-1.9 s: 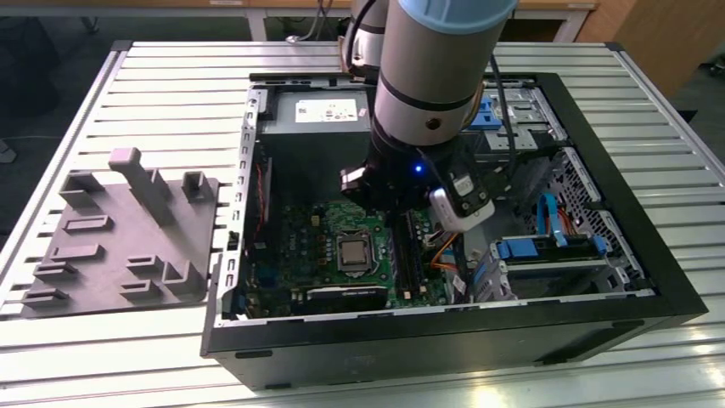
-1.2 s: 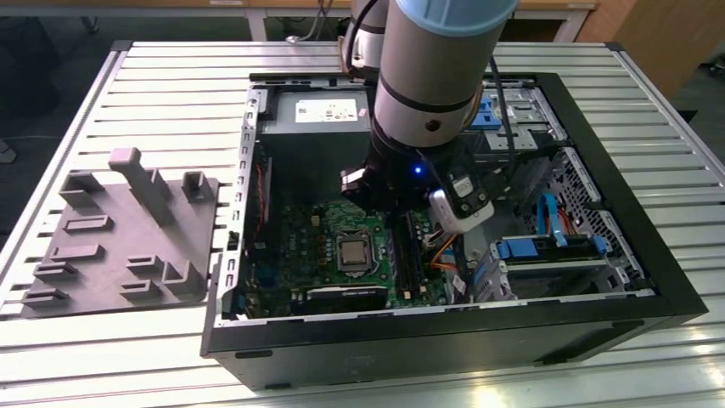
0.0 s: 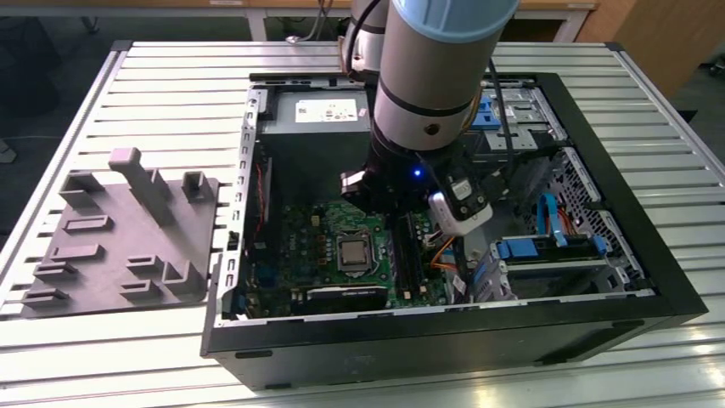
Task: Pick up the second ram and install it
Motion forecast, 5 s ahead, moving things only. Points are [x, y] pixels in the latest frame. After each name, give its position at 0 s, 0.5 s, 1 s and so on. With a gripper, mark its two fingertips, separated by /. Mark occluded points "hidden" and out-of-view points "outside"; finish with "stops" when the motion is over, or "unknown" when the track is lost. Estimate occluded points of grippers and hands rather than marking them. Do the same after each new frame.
gripper: [389, 221]/[388, 221] [390, 222]/[389, 222] [393, 222]/[392, 222] [395, 222]/[394, 222] [397, 222]/[396, 222] [398, 222]/[396, 222] [398, 223]/[397, 223] [399, 223]/[397, 223] stops

